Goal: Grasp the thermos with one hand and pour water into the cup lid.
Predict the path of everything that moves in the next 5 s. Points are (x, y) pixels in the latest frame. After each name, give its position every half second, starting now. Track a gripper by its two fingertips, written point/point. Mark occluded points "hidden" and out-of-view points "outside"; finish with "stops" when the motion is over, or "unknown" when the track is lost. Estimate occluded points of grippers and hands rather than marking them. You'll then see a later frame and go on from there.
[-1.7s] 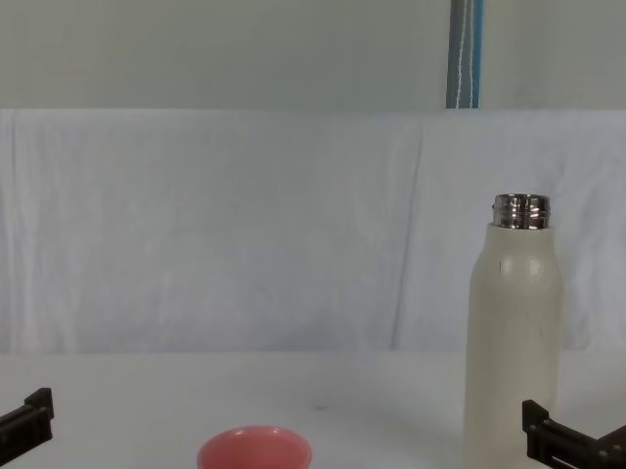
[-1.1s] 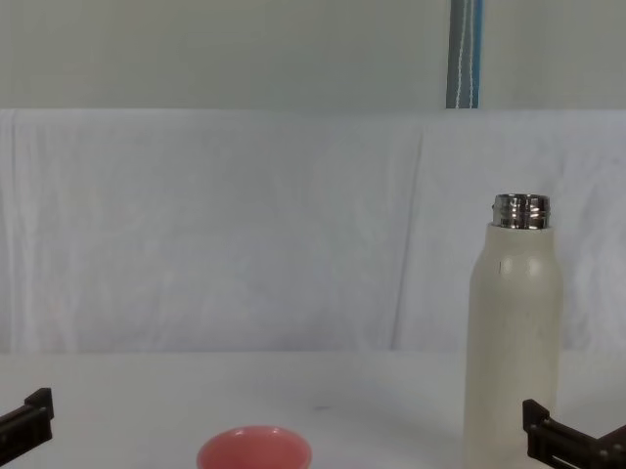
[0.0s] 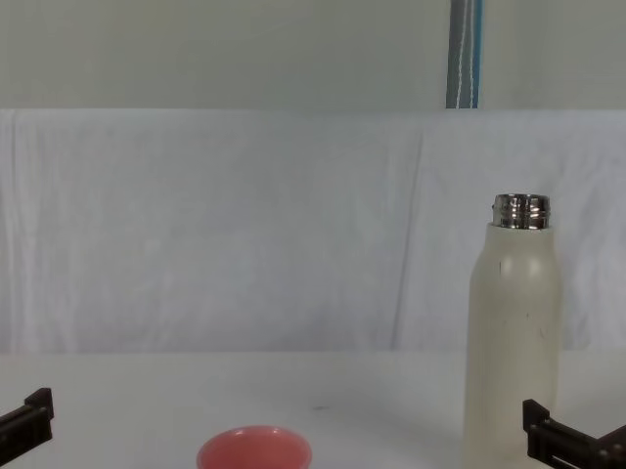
right gripper: (528, 414)/(624, 405) (528, 414)/(624, 405) (528, 414)/(624, 405) (529, 409)/(624, 400) (531, 403)/(624, 393) (532, 397)/(623, 385) (531, 377)/(619, 367) (523, 370)/(609, 359) (510, 378)/(592, 366) (496, 383)/(577, 371) (487, 382)/(568, 371)

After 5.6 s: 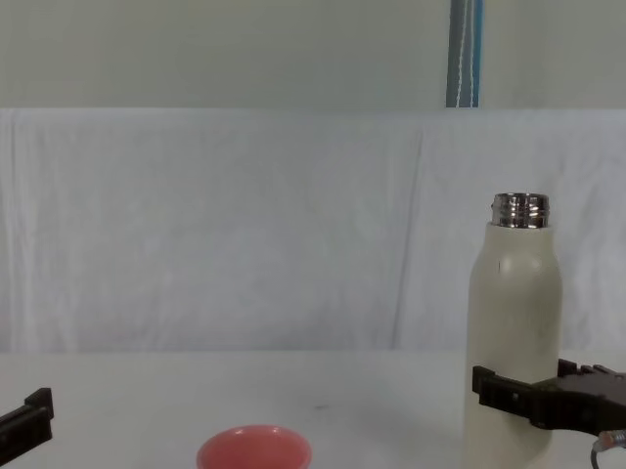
cream thermos with steel neck: (514, 346) (514, 346) (515, 345) (517, 344) (517, 344) (521, 336) (526, 325) (531, 315) (521, 304) (506, 303) (475, 322)
right gripper: (477, 379)/(560, 371) (471, 382)/(550, 373) (468, 378)/(544, 371) (467, 376)/(540, 369) (467, 376)/(541, 369) (472, 369)/(545, 359) (478, 359)/(551, 345) (484, 350)/(556, 332) (479, 349)/(551, 317) (473, 360)/(540, 305) (459, 384)/(519, 306)

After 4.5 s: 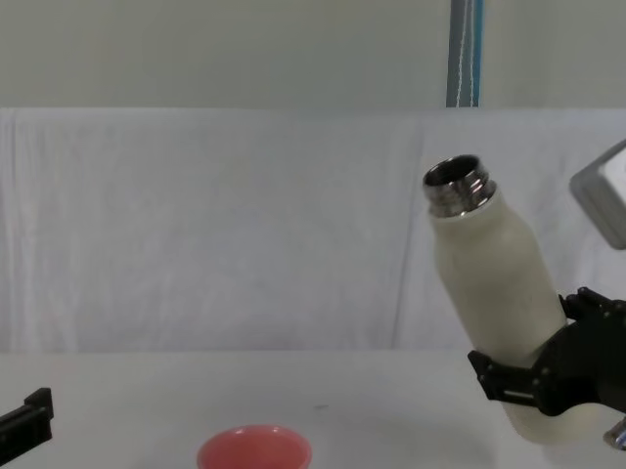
cream thermos with steel neck: (506, 303) (475, 322) (444, 336) (431, 344) (419, 351) (410, 352) (401, 355) (394, 360) (390, 365) (389, 368) (387, 371)
right gripper: (473, 360)/(540, 305) (459, 384)/(519, 306) (449, 398)/(492, 311) (444, 406)/(479, 311) (438, 412)/(467, 310) (432, 410)/(457, 307) (428, 411)/(446, 306) (425, 413)/(437, 307) (425, 415)/(433, 308) stops

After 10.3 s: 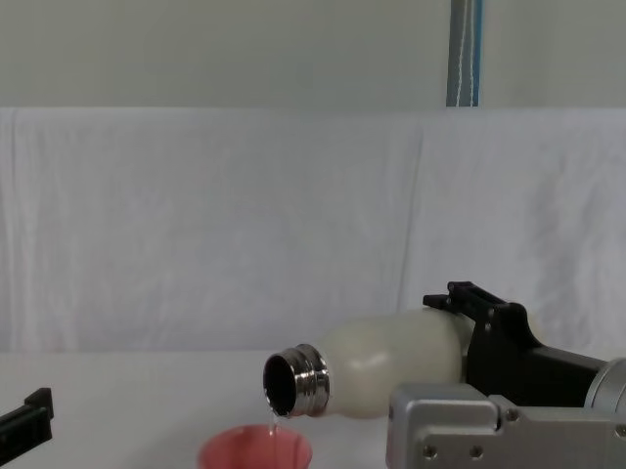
cream thermos with steel neck: (385, 363) (385, 363) (385, 362) (385, 363) (385, 359) (385, 354) (401, 314) (428, 282) (462, 266) (488, 270) (499, 284)
right gripper: (425, 408)/(425, 300) (425, 408)/(425, 300) (425, 406)/(425, 298) (425, 408)/(425, 300) (422, 407)/(426, 299) (419, 405)/(427, 298) (411, 372)/(439, 273) (416, 343)/(464, 259) (433, 327)/(496, 264) (450, 328)/(521, 284) (457, 335)/(529, 303)

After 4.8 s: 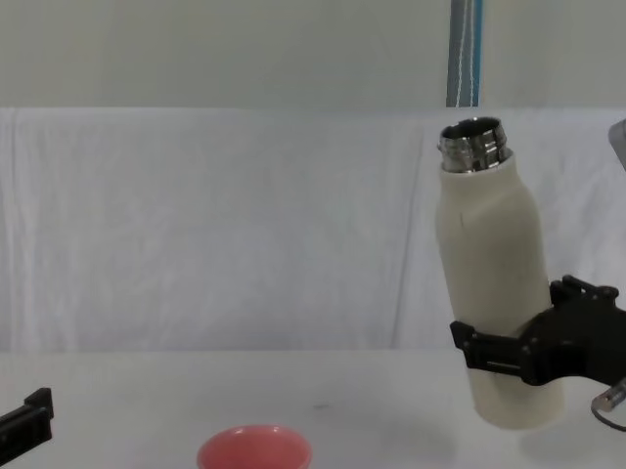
cream thermos with steel neck: (498, 278) (502, 294) (506, 310) (510, 326) (506, 335) (502, 337) (498, 339) stops
right gripper: (456, 332)/(528, 296) (458, 340)/(530, 314) (460, 348)/(533, 331) (463, 357)/(535, 349) (459, 366)/(531, 355) (456, 369)/(528, 357) (453, 372)/(525, 359) (452, 374)/(524, 361) (452, 374)/(526, 361) (455, 372)/(530, 360) (460, 371)/(536, 360)

